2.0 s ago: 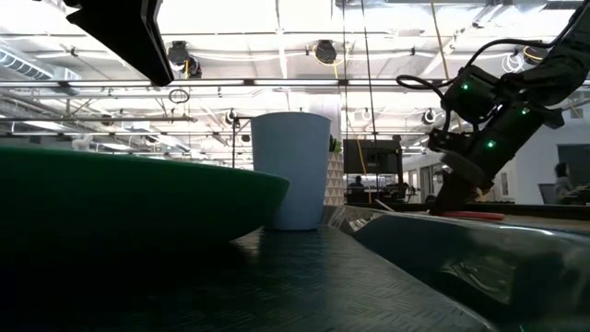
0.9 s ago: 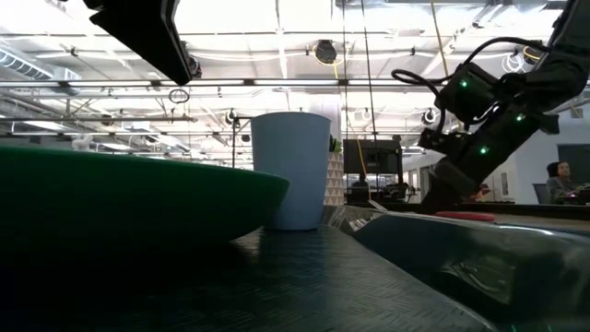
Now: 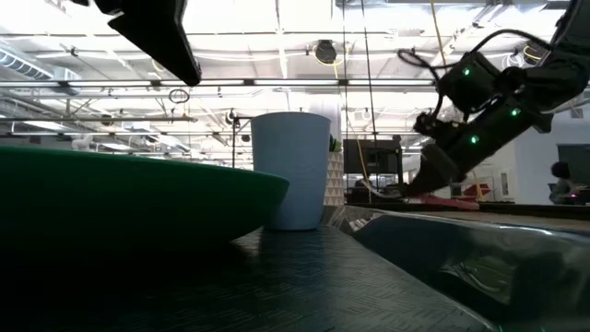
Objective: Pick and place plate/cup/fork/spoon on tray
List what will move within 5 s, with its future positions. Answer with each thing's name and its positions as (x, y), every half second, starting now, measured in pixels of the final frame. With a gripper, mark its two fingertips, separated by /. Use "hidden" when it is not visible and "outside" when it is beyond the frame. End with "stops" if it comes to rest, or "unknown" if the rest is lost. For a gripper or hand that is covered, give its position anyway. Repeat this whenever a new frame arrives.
red-handled fork: (424, 199) (404, 125) (403, 52) (426, 4) hidden hidden hidden hidden hidden hidden hidden
robot's left gripper: (199, 84)/(197, 86) (217, 83)/(220, 85) (267, 35)/(288, 32) outside outside outside outside outside outside outside outside
robot's right gripper: (401, 189)/(401, 189) (377, 109)/(378, 110) (382, 27)/(381, 30) outside outside outside outside outside outside outside outside

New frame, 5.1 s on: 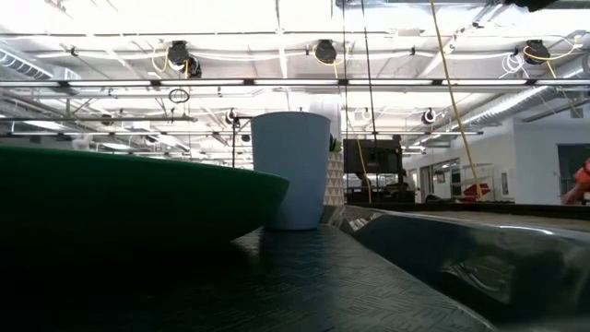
red-handled fork: hidden hidden hidden hidden hidden hidden (332, 9) (336, 16) (338, 22) stops
robot's left gripper: outside outside outside outside outside (309, 3)/(340, 10) (310, 6)/(344, 7) (324, 15)/(345, 14) (330, 19)/(355, 18) (336, 21)/(346, 21) (337, 27)/(360, 26)

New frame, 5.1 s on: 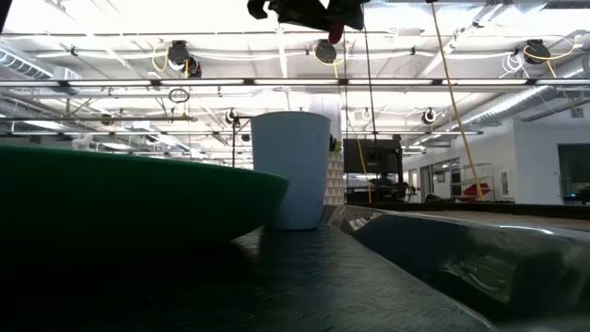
red-handled fork: (336, 26) (336, 29) (336, 29) (332, 30) (312, 31) (241, 20) (83, 3) hidden hidden hidden hidden
robot's left gripper: (335, 27)/(358, 25) (340, 26)/(350, 26) (341, 23)/(351, 23) (338, 31)/(348, 31) (320, 32)/(330, 31) (269, 23)/(279, 15) (119, 27)/(127, 9) outside outside outside outside

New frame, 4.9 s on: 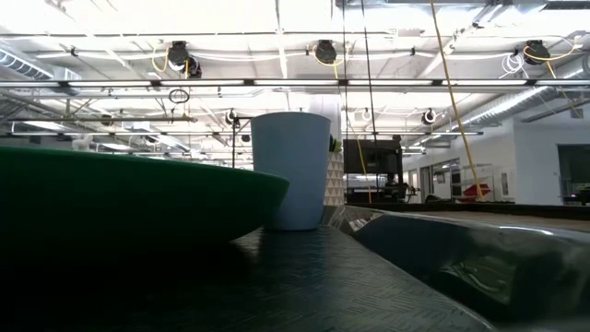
green plate: (115, 203) (117, 203) (121, 203) (125, 203) (129, 203) (131, 203) stops

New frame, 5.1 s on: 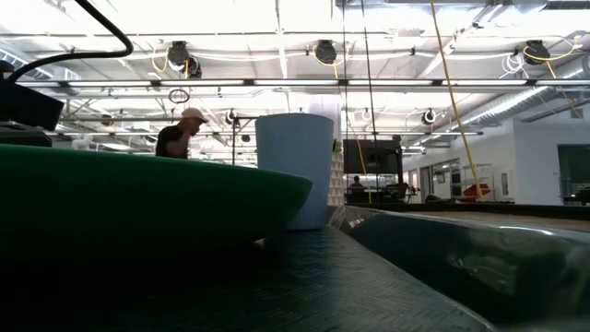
robot's left gripper: outside outside (76, 117)/(76, 116) outside outside outside outside outside outside outside outside

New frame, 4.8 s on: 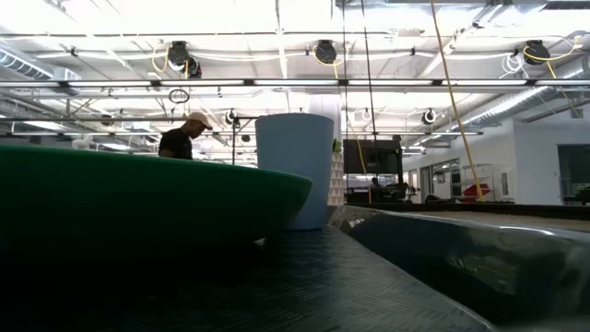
metal spoon: hidden hidden (575, 188) (530, 101) (535, 28) hidden hidden hidden hidden hidden hidden
robot's right gripper: outside outside outside (575, 109)/(575, 109) (432, 1)/(432, 1) outside outside outside outside outside outside

